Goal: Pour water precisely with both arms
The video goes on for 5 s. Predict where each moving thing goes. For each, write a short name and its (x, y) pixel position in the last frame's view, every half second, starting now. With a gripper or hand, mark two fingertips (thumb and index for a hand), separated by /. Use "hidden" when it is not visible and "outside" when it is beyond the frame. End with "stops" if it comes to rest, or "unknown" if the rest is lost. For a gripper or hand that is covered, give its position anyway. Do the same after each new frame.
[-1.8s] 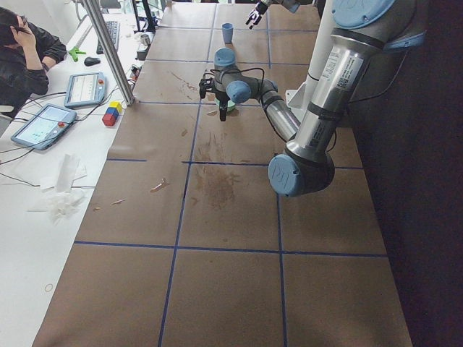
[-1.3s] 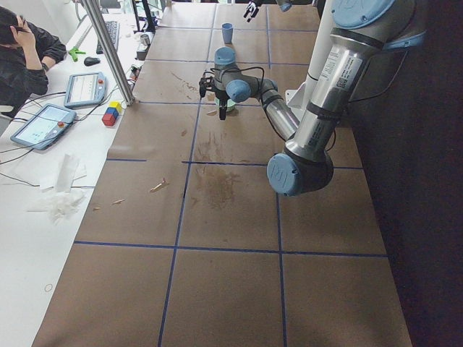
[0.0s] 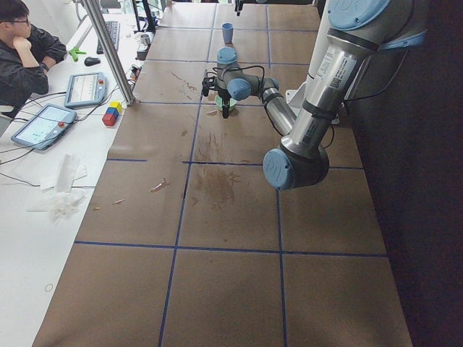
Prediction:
light green bowl: (226, 103) (226, 103) (226, 103) (226, 103) (226, 103) (225, 102) (225, 101) (221, 103) (211, 112) (201, 121) (205, 159)
hand on the left: (15, 39)/(22, 38) (12, 40)/(15, 39) (9, 42)/(8, 40) (7, 43)/(3, 41) stops
robot's left gripper: (226, 118)/(227, 104) (227, 117)/(227, 104) (225, 114)/(225, 101) (225, 114)/(223, 100) (227, 112)/(225, 100) (227, 111)/(226, 105) (227, 110)/(227, 108) (225, 105)/(225, 105) (218, 107)/(218, 106) (204, 130)/(204, 129) (200, 165)/(200, 165)
robot's right gripper: (238, 16)/(236, 11) (237, 9)/(235, 4) outside outside stops

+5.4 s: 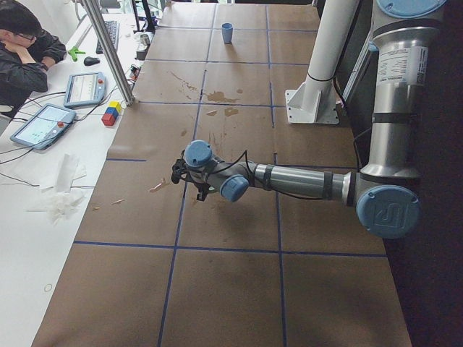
light green bowl: (208, 186) hidden hidden hidden hidden hidden hidden hidden hidden hidden (219, 189)
robot's left gripper: (207, 192)/(207, 192) (209, 206)/(210, 206) (208, 208)/(208, 208) (212, 206)/(212, 205) (217, 205)/(217, 204) (217, 207)/(218, 201) (211, 210)/(217, 190) (198, 223)/(207, 203) (191, 243)/(201, 219) (190, 255)/(199, 229) (199, 260)/(206, 233)

